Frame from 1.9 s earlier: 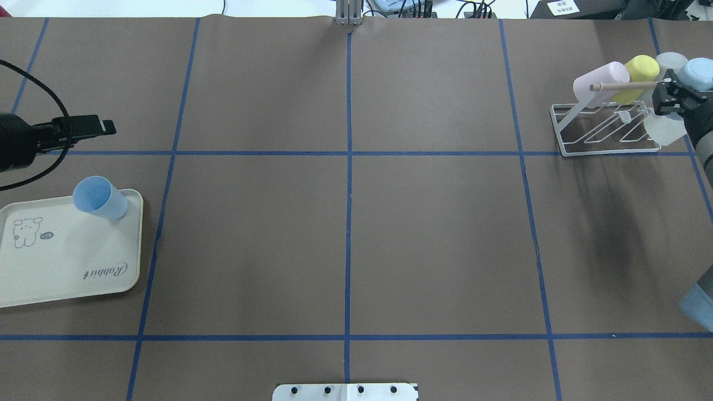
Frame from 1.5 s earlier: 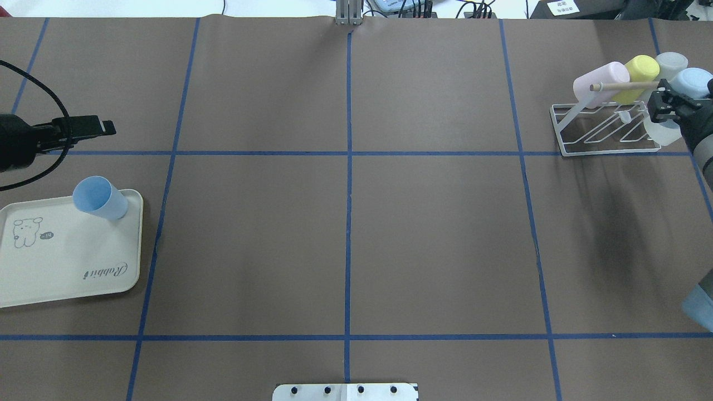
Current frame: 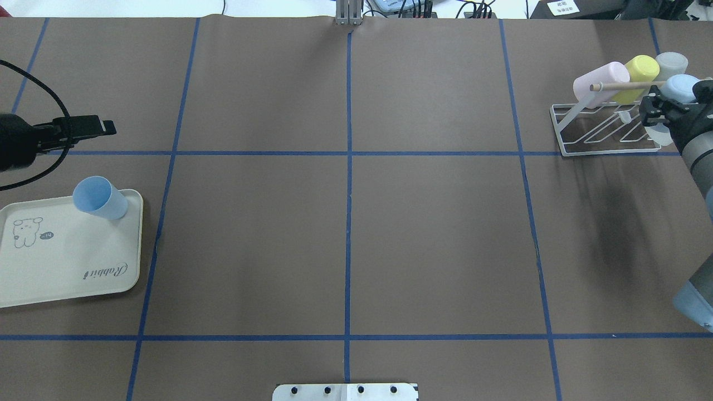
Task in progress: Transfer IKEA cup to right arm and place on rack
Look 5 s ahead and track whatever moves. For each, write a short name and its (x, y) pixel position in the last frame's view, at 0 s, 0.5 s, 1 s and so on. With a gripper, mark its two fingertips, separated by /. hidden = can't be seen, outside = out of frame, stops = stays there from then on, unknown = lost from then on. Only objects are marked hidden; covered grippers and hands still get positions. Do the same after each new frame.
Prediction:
light blue cup: (674, 97) (671, 100) (659, 111) (648, 120) (643, 125) stops
robot's left gripper: (73, 140)/(112, 128) (73, 140)/(112, 128) (73, 140)/(112, 128) (72, 140)/(112, 128) (63, 138)/(104, 127) (31, 138)/(73, 130) (25, 169)/(68, 159) (24, 188)/(70, 178) (35, 183)/(80, 173) (37, 187)/(82, 178) (46, 197)/(90, 189)
robot's right gripper: (653, 89)/(692, 88) (654, 92)/(692, 91) (650, 92)/(692, 91) (642, 91)/(694, 90) (640, 69)/(693, 69) (628, 38)/(678, 44) (580, 21)/(611, 43) (507, 25)/(522, 63) (475, 35)/(486, 77) (465, 38)/(477, 79) (463, 38)/(475, 79)

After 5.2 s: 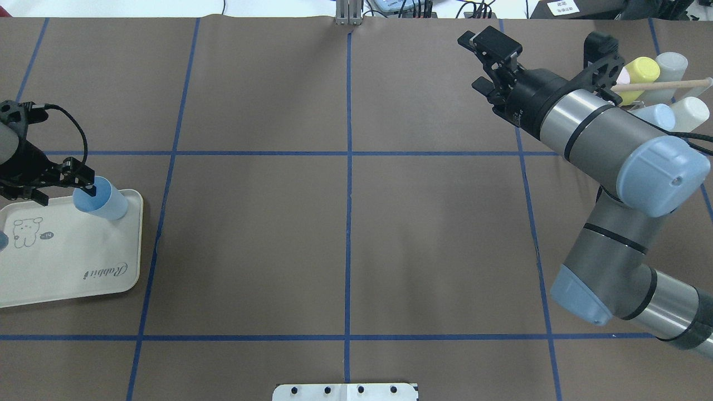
light blue cup: (100, 198) (100, 198) (100, 199) (98, 199) (96, 181) (108, 129) (133, 97) (175, 87) (251, 115) (303, 132) (336, 140)
robot's left gripper: (48, 201)/(93, 193) (61, 207)/(89, 202) (64, 208)/(90, 203) (77, 206)/(83, 205) (69, 191)/(70, 191) (73, 138)/(74, 138) (115, 104)/(116, 103) (163, 103)/(163, 102) (243, 129)/(243, 128) (293, 142)/(293, 142) (323, 149)/(324, 148)
robot's right gripper: (463, 39)/(475, 80) (462, 42)/(475, 82) (464, 43)/(477, 83) (465, 44)/(478, 84) (462, 48)/(475, 88) (437, 74)/(453, 110) (423, 73)/(436, 111) (417, 80)/(430, 117) (413, 87)/(425, 123) (407, 95)/(420, 130) (391, 104)/(402, 141)

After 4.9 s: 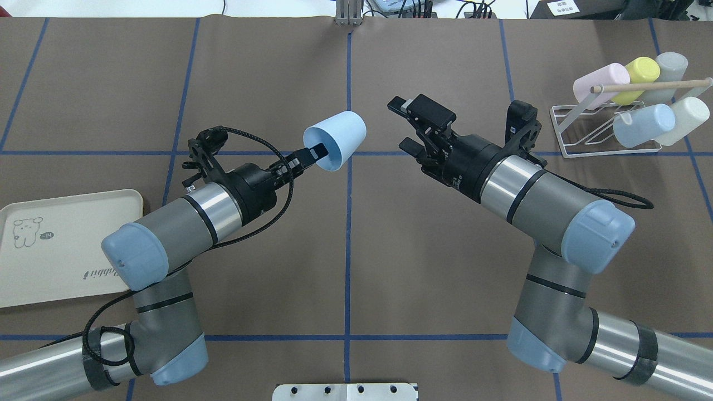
light blue cup: (335, 140) (338, 139) (341, 137) (345, 136) (354, 137) (360, 146) (365, 149) (371, 153) (375, 155) (378, 158) (380, 158)
robot's left gripper: (322, 149)/(322, 148) (323, 145)/(324, 145) (325, 142)/(326, 142) (337, 147)/(337, 146) (345, 148)/(346, 147) (351, 157)/(352, 156) (361, 159)/(361, 158) (364, 162)/(364, 161) (365, 163)/(366, 162) (369, 166)/(369, 166) (372, 165)/(373, 165)
robot's right gripper: (392, 103)/(403, 140) (389, 108)/(397, 146) (389, 109)/(396, 147) (386, 110)/(394, 149) (385, 114)/(392, 152) (383, 115)/(391, 153) (383, 116)/(390, 154) (381, 119)/(389, 157) stops

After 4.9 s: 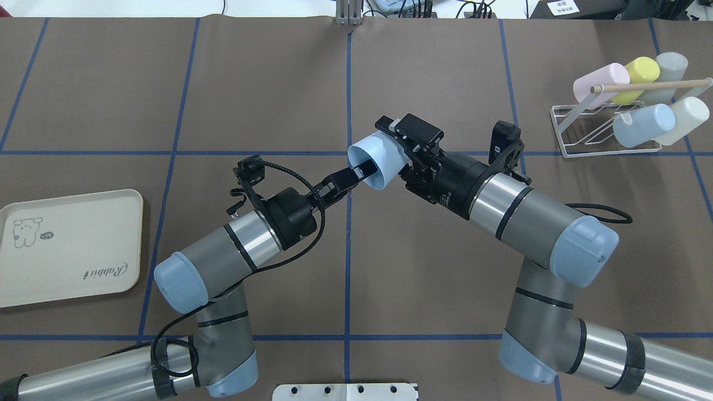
light blue cup: (380, 158) (383, 157) (393, 143) (428, 115) (463, 86) (500, 59) (546, 62) (592, 65) (635, 69) (644, 78) (642, 86)
robot's left gripper: (372, 165)/(373, 165) (372, 166)/(377, 161) (362, 171)/(375, 157) (347, 156)/(360, 141) (322, 138)/(341, 121) (312, 123)/(346, 109) (276, 123)/(321, 115) (198, 112)/(248, 120) (137, 106)/(186, 120) (131, 106)/(180, 119) (132, 105)/(180, 118)
robot's right gripper: (379, 122)/(387, 158) (382, 124)/(385, 151) (394, 110)/(395, 138) (423, 78)/(425, 104) (447, 61)/(462, 80) (490, 37)/(516, 52) (551, 35)/(584, 46) (594, 43)/(632, 50) (621, 56)/(660, 62) (631, 65)/(670, 70) (627, 74)/(666, 79)

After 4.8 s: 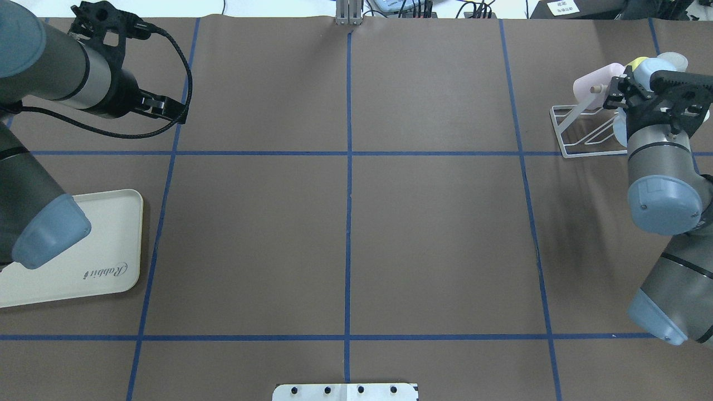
light blue cup: (644, 82) (640, 90) (634, 96) (626, 102) (620, 111) (607, 130) stops
robot's left gripper: (132, 105)/(180, 118) (131, 105)/(180, 118) (131, 105)/(180, 118) (131, 105)/(179, 118) (131, 106)/(179, 119) (131, 106)/(179, 119) (116, 93)/(165, 108) (62, 65)/(109, 86) outside outside outside
robot's right gripper: (629, 70)/(669, 75) (624, 78)/(662, 82) (619, 83)/(657, 87) (612, 90)/(649, 94) (604, 91)/(649, 96) (597, 90)/(648, 95) (599, 81)/(650, 84) (675, 73)/outside outside outside outside

